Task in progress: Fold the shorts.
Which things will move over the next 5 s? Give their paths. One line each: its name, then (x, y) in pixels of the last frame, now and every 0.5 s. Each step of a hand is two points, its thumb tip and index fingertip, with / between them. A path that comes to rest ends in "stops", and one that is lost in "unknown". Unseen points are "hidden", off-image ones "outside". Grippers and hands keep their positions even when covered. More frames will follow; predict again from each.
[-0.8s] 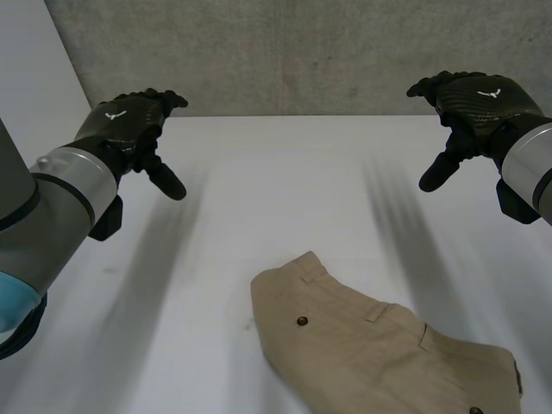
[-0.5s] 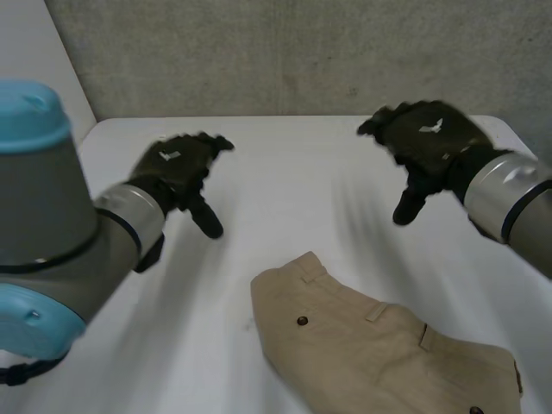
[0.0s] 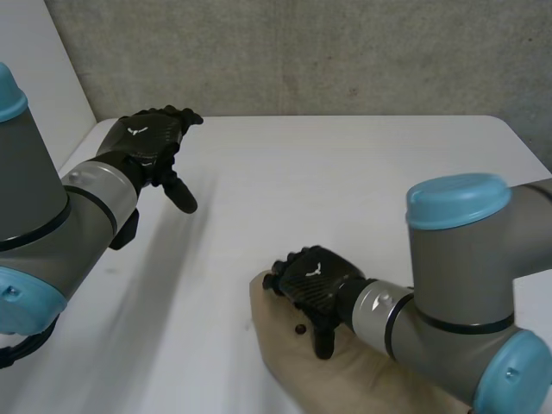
khaki shorts: (381, 364) (380, 363) (379, 362) (368, 340) (345, 308) (330, 307) (316, 265) (301, 209) stops
left robot hand: (191, 209)/(200, 120) (175, 179)/(180, 82) (170, 169)/(172, 69) (176, 180)/(180, 82) (166, 161)/(165, 58) (165, 161)/(163, 58) (164, 171)/(161, 71) (171, 165)/(160, 61) (278, 257)/(277, 172) (293, 251)/(294, 194) (250, 206)/(251, 173)
right robot hand: (323, 354)/(266, 285) (322, 302)/(272, 230) (327, 308)/(277, 238) (325, 307)/(277, 249) (315, 214)/(282, 160) (322, 230)/(297, 182) (316, 221)/(291, 182) (332, 167)/(299, 113) (377, 210)/(360, 161) (389, 196)/(379, 166) (365, 200)/(359, 183)

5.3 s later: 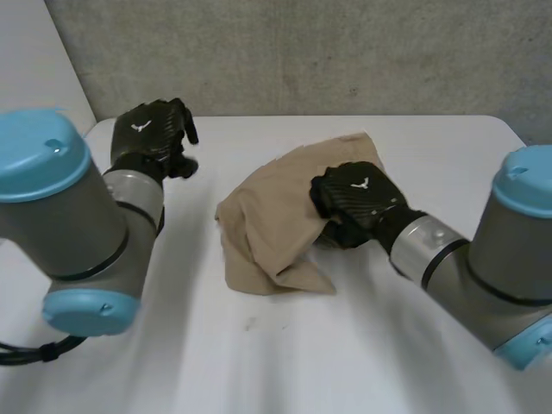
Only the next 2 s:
khaki shorts: (298, 214) (298, 226) (296, 237) (298, 237) (282, 203)
left robot hand: (193, 166)/(195, 141) (267, 278)/(254, 206) (250, 266)/(244, 241) (249, 257)/(243, 233) (226, 196)/(225, 166)
right robot hand: (326, 231)/(323, 213) (292, 220)/(287, 202) (307, 278)/(294, 210) (350, 313)/(337, 239) (371, 195)/(358, 137)

